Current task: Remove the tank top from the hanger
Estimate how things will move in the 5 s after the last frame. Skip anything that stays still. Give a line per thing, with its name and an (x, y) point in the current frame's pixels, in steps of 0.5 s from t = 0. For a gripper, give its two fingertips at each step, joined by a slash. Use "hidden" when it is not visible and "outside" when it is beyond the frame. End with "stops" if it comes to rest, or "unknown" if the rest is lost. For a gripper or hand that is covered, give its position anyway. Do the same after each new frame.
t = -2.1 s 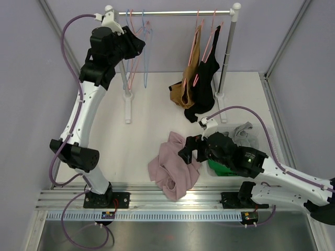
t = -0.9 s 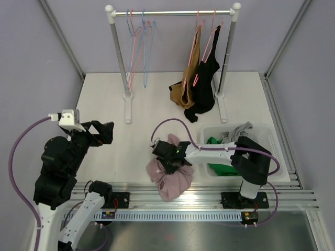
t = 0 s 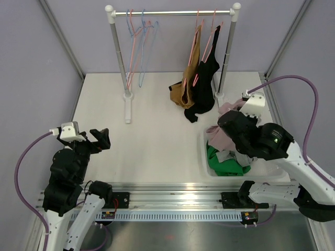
pink tank top: (228, 128) (232, 150) (231, 150) (232, 149) stops
brown tank top: (186, 79) (186, 79) (186, 79) (186, 79) (186, 79) (186, 79) (186, 79) (187, 77) (178, 69) (160, 92) (151, 119)
pink wire hanger: (193, 51) (193, 51) (193, 51) (193, 51) (193, 51) (193, 51) (193, 51) (193, 49) (172, 41) (155, 53) (146, 93)
robot's left gripper: (86, 132)/(107, 128) (83, 132)/(104, 128) (83, 132)/(104, 128) (116, 107)/(133, 107) (156, 69)/(176, 72) (180, 48)/(197, 52) (188, 54)/(194, 56) (188, 53)/(189, 53) (170, 42)/(171, 42) (152, 55)/(152, 55) (136, 117)/(136, 117)
robot's right gripper: (236, 122)/(236, 122) (231, 147)/(231, 147) (227, 133)/(239, 142) (228, 124)/(245, 133) (216, 138)/(229, 140) (215, 147)/(225, 146) (214, 150)/(224, 148) (214, 151)/(224, 149) (214, 150)/(225, 147) (214, 145)/(225, 142) (200, 126)/(209, 123)

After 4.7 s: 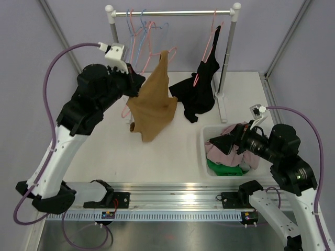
brown tank top: (153, 103) (149, 130) (147, 150) (149, 149) (155, 145) (161, 141) (162, 143) (158, 149) (166, 157) (172, 163) (172, 163)
pink wire hanger: (149, 71) (145, 109) (143, 137) (144, 137) (145, 138) (150, 132) (149, 130) (148, 109) (148, 80) (150, 81) (153, 61)
robot's left gripper: (144, 77)/(144, 77) (137, 134)/(137, 134) (139, 141)/(139, 141) (139, 142)/(139, 142) (136, 145)/(136, 145) (144, 140)/(144, 140) (139, 145)/(139, 145) (138, 131)/(138, 131) (149, 93)/(149, 93) (149, 97)/(149, 97) (152, 70)/(152, 70)
robot's right gripper: (211, 139)/(222, 135) (186, 123)/(194, 122) (160, 125)/(172, 123) (168, 121)/(168, 121) (189, 114)/(189, 114) (187, 116)/(187, 116) (200, 114)/(200, 114) (186, 131)/(186, 131) (190, 147)/(190, 147) (167, 162)/(180, 156) (178, 148)/(193, 143)

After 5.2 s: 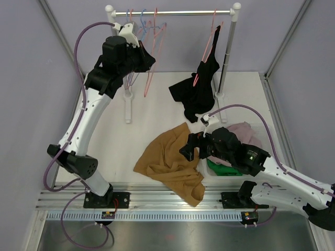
brown tank top: (172, 163) (172, 163) (172, 163) (172, 163) (172, 163) (171, 163) (174, 146) (205, 132) (226, 137) (234, 141) (228, 143)
pink wire hanger: (154, 53) (145, 50) (147, 51) (145, 48) (146, 50) (146, 46) (146, 49) stops
blue wire hanger: (145, 49) (138, 49) (138, 48) (139, 47) (142, 48) (140, 46) (141, 48) stops
robot's left gripper: (153, 59)/(153, 59) (145, 56)/(145, 56) (142, 58)/(147, 57) (130, 61)/(147, 57) (106, 110)/(124, 111) (94, 132)/(114, 130) (91, 133)/(111, 131) stops
robot's right gripper: (180, 150)/(196, 144) (182, 153)/(197, 147) (178, 156)/(193, 150) (178, 157)/(193, 150) (170, 169)/(184, 160) (173, 163)/(173, 163) (179, 132)/(179, 132) (225, 120)/(225, 120) (255, 124)/(255, 124) (251, 123)/(251, 123) (229, 140)/(229, 140)

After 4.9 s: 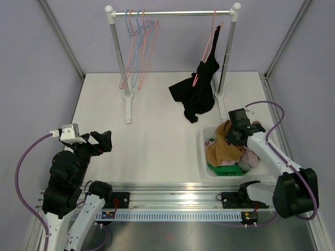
pink wire hanger: (209, 49) (209, 49) (209, 49) (209, 49) (209, 49) (209, 49) (209, 49) (208, 49) (208, 48) (206, 46) (200, 40)
robot's left gripper: (89, 133)/(109, 131) (88, 134)/(108, 131) (89, 134)/(109, 131) (103, 127)/(122, 127) (139, 87)/(159, 92) (184, 56)/(203, 63) (200, 50)/(213, 55) (199, 50)/(205, 51) (203, 48)/(204, 48) (203, 48)/(204, 48) (197, 40)/(197, 40)
robot's right gripper: (230, 141)/(230, 141) (228, 138)/(229, 138) (238, 126)/(249, 134) (234, 121)/(252, 130) (225, 124)/(242, 127) (224, 140)/(239, 139) (222, 151)/(234, 148) stops

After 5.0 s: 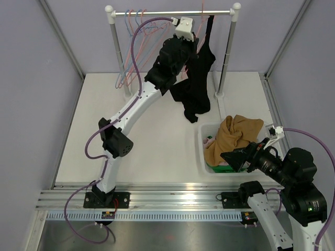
black tank top: (195, 81) (183, 84) (163, 113) (155, 140) (152, 147) (152, 148) (153, 146) (155, 144) (155, 147) (156, 152) (157, 153)
pink wire hanger: (199, 39) (179, 48) (149, 86) (143, 127) (138, 139) (136, 141) (134, 146) (148, 120) (144, 84) (136, 64) (141, 81)
robot's left gripper: (196, 38)/(196, 38) (176, 46)/(176, 46) (144, 88)/(145, 89) (139, 132)/(139, 132) (134, 141)/(134, 141) (131, 143)/(131, 143) (129, 148)/(129, 148) (135, 132)/(135, 132) (136, 99)/(136, 99) (129, 86)/(129, 86) (138, 88)/(138, 88)
robot's right gripper: (222, 153)/(234, 149) (221, 150)/(232, 147) (210, 126)/(219, 124) (171, 125)/(182, 123) (159, 123)/(165, 121) (165, 120)/(165, 120) (180, 110)/(180, 110) (172, 128)/(172, 128) (172, 158)/(172, 158) (178, 155)/(179, 155) (172, 147)/(188, 141)

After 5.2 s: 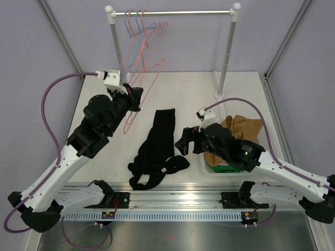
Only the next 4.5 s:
black tank top: (157, 153) (157, 153) (157, 153) (157, 153) (157, 153) (157, 153) (160, 148) (174, 134) (224, 115) (242, 128)
pink wire hanger: (143, 86) (148, 57) (151, 46) (150, 49) stops
robot's left gripper: (141, 88)/(141, 88) (148, 54)/(148, 54) (149, 44)/(150, 44) (143, 51)/(151, 49) (117, 53)/(137, 50) (92, 118)/(112, 115) (83, 139)/(104, 136) (80, 140)/(101, 135) stops
robot's right gripper: (176, 144)/(193, 139) (183, 143)/(200, 138) (187, 144)/(203, 139) (185, 145)/(202, 140) (174, 147)/(191, 141) (155, 148)/(170, 140) (160, 147)/(160, 147) (179, 114)/(179, 114) (248, 93)/(248, 93) (250, 111)/(250, 111)

